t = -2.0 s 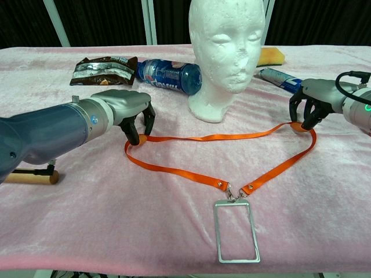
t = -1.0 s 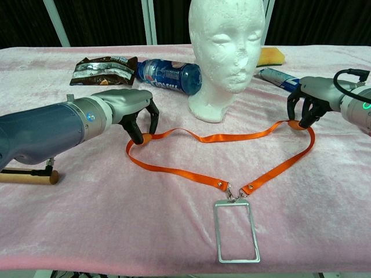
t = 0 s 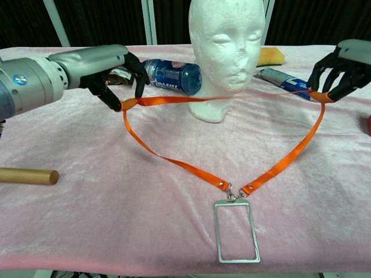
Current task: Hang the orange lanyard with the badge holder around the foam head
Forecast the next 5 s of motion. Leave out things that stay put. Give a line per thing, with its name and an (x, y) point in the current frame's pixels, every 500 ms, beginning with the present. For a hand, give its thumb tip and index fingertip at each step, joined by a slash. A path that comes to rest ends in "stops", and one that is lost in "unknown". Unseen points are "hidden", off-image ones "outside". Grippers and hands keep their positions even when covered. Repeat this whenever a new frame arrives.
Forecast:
orange lanyard with badge holder: (224, 160) (231, 117) (233, 79) (229, 63) (223, 57) (218, 51) (215, 49) (212, 51) (208, 57) (202, 60) (210, 90)
left robot hand: (136, 101)/(138, 98) (138, 61)/(140, 58) (156, 19)/(157, 17) (154, 0)/(155, 0) outside outside outside outside (139, 0)/(140, 0) (133, 8)/(133, 5) (144, 43)/(130, 16)
right robot hand: (310, 94)/(313, 91) (339, 45)/(342, 41) outside outside outside outside outside outside outside outside (264, 6)/(265, 0)

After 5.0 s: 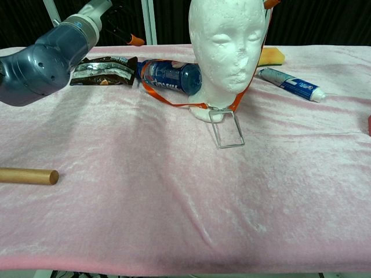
orange lanyard with badge holder: (210, 90) (211, 96) (211, 96) (211, 96) (211, 96) (211, 96) (211, 96) (211, 97) (212, 107) (216, 114) (217, 116)
left robot hand: (144, 43)/(130, 16) (141, 32)/(130, 1) (127, 16)/(119, 0) outside outside outside outside outside outside outside outside
right robot hand: (264, 6)/(265, 0) (306, 4)/(311, 0) (362, 6)/(365, 0) outside (320, 141)/(294, 149) (266, 127)/(244, 128) (247, 136)/(229, 141) (238, 140)/(222, 147) (236, 149)/(228, 165) (252, 165)/(246, 183) (250, 185)/(227, 137)

